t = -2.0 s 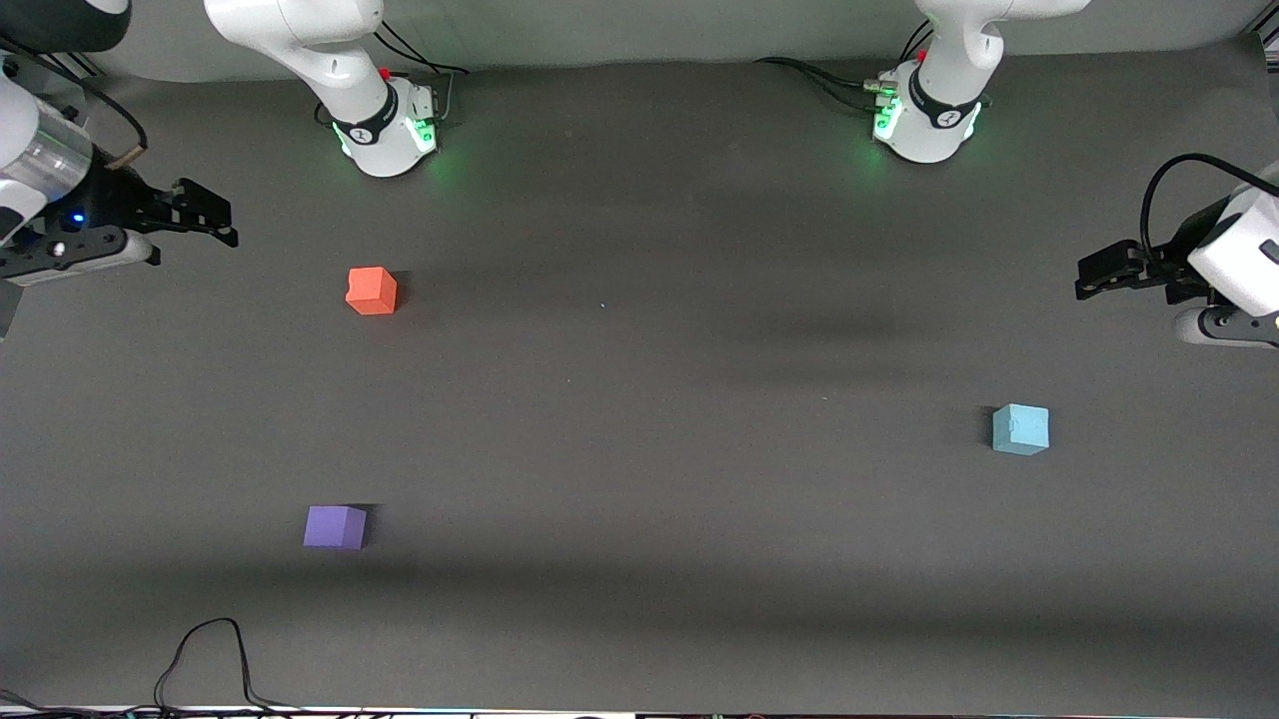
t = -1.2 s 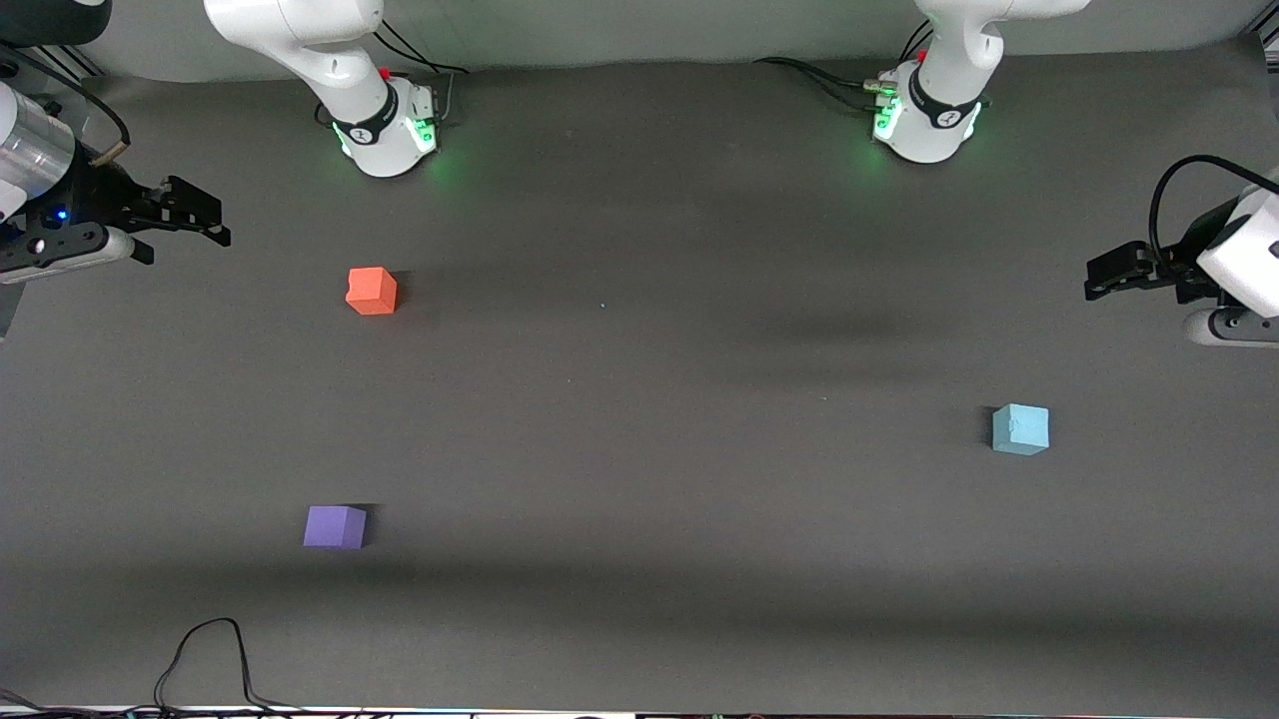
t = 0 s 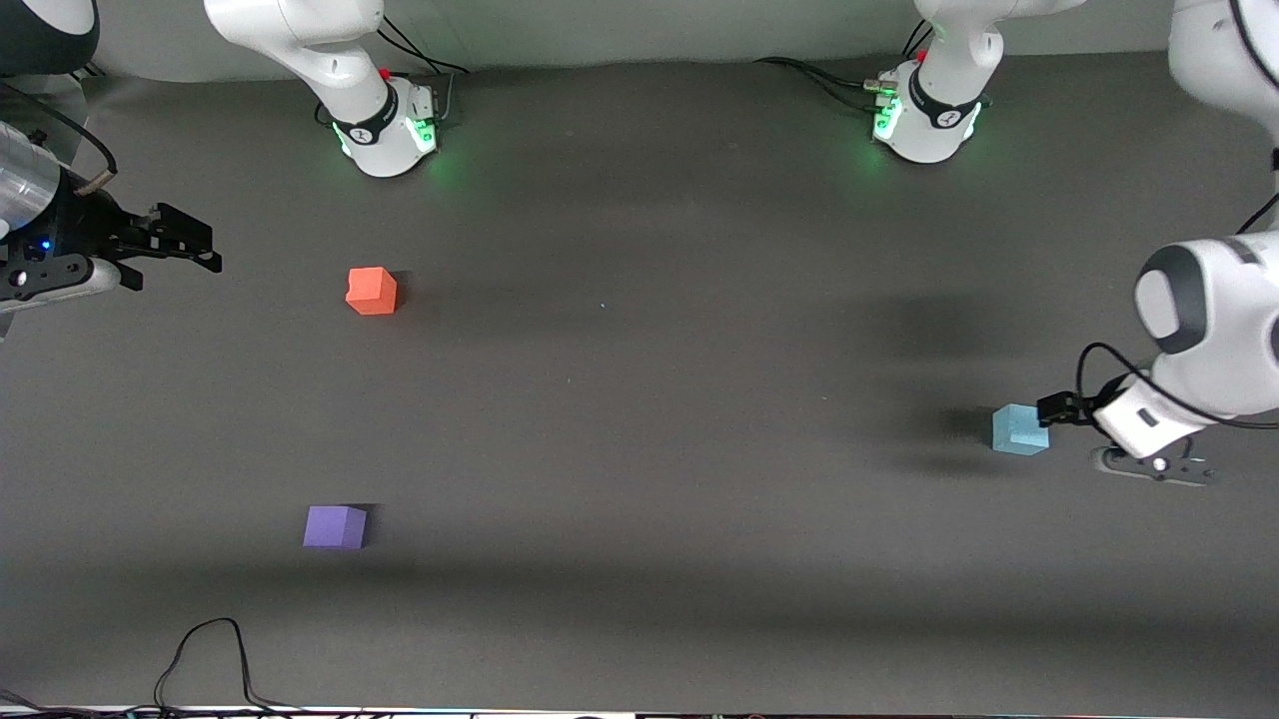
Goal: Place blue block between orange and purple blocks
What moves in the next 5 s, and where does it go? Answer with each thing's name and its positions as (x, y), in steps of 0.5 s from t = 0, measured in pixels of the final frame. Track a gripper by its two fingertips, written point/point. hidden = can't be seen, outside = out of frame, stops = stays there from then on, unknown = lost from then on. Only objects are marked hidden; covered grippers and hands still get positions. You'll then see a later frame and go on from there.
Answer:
light blue block: (1021, 429) (1021, 429) (1019, 431) (989, 423) (957, 414) (925, 404) (753, 353) (642, 327) (618, 336) (619, 355) (620, 355)
robot's left gripper: (1046, 421)/(1110, 430) (1006, 435)/(1063, 445) (1001, 427)/(1055, 437) (1010, 429)/(1042, 434) (1057, 431)/(1095, 435) (937, 406)/(977, 404) (708, 353)/(744, 348) (597, 318)/(629, 317) (600, 349)/(629, 348) (602, 356)/(636, 355) (600, 361)/(654, 357)

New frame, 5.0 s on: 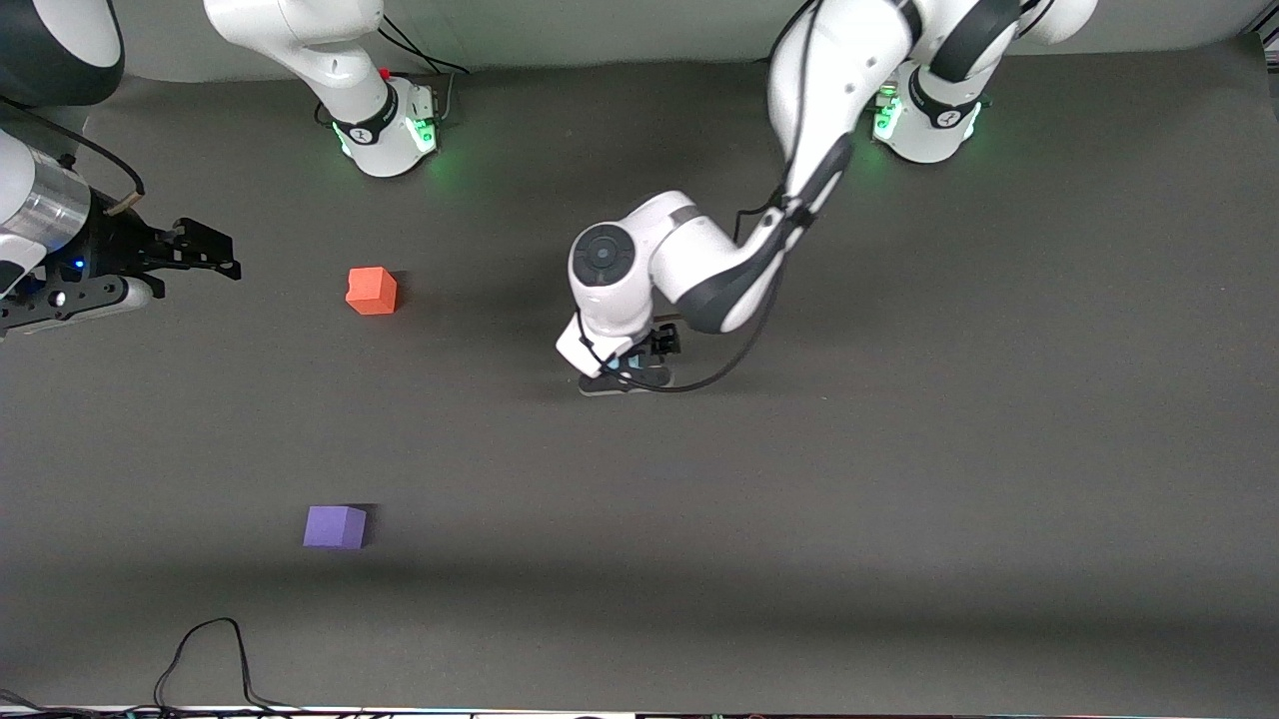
light blue block: (620, 355) (620, 355) (620, 355) (620, 355) (620, 355) (620, 355) (620, 355) (620, 355) (623, 352) (613, 348) (561, 341)
robot's left gripper: (602, 362)/(657, 357) (770, 410)/(835, 400) (1008, 370)/(1080, 367) (1080, 316)/(1160, 320) (1101, 296)/(1186, 300) (1090, 294)/(1175, 300) stops
robot's right gripper: (166, 289)/(236, 273) (199, 287)/(269, 271) (410, 259)/(480, 255) (566, 263)/(635, 266) (563, 293)/(628, 292) (580, 331)/(637, 330) (589, 358)/(642, 358) (592, 363)/(642, 366) (601, 354)/(643, 357) (599, 352)/(629, 353) (553, 329)/(590, 331)

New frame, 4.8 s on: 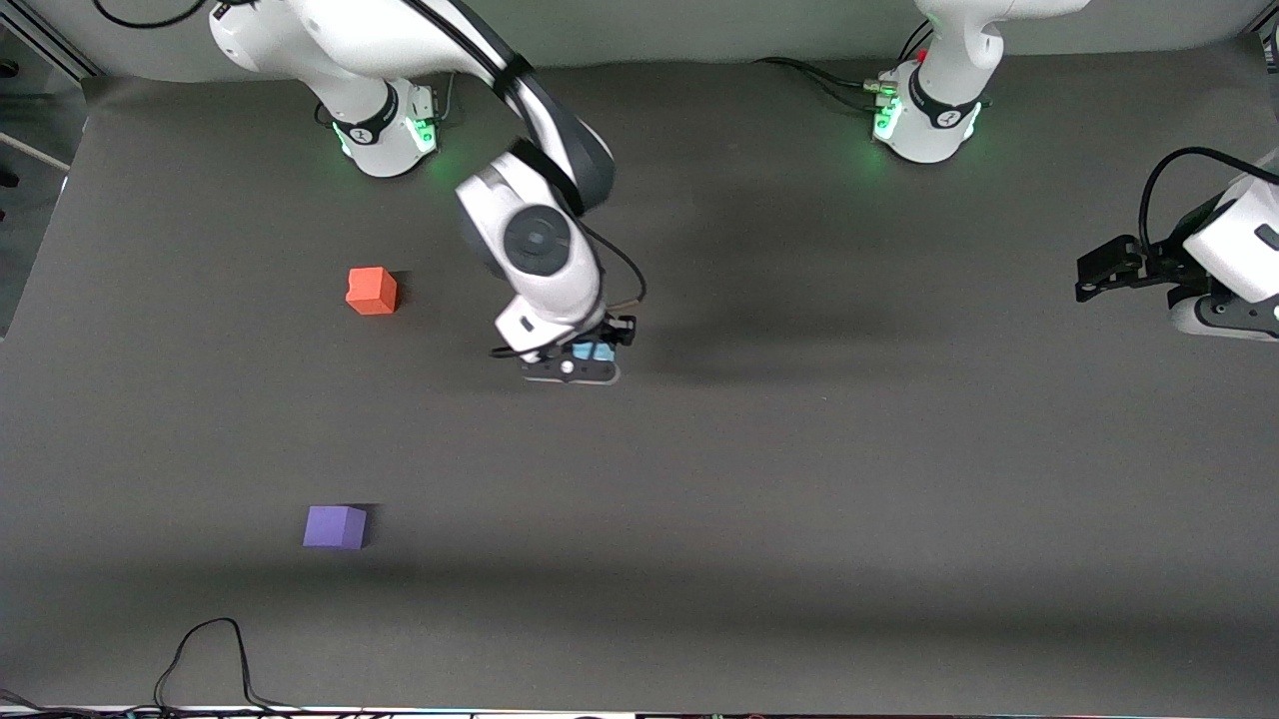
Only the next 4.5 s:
light blue block: (592, 344) (507, 336) (396, 353) (211, 347) (220, 387) (310, 411) (365, 412) stops
robot's right gripper: (576, 343)/(610, 345) (496, 325)/(537, 326) (385, 344)/(427, 346) (192, 338)/(233, 334) (200, 374)/(238, 370) (327, 414)/(356, 411) (361, 411)/(388, 408) (350, 411)/(380, 407) (332, 411)/(379, 405) (278, 376)/(341, 363)

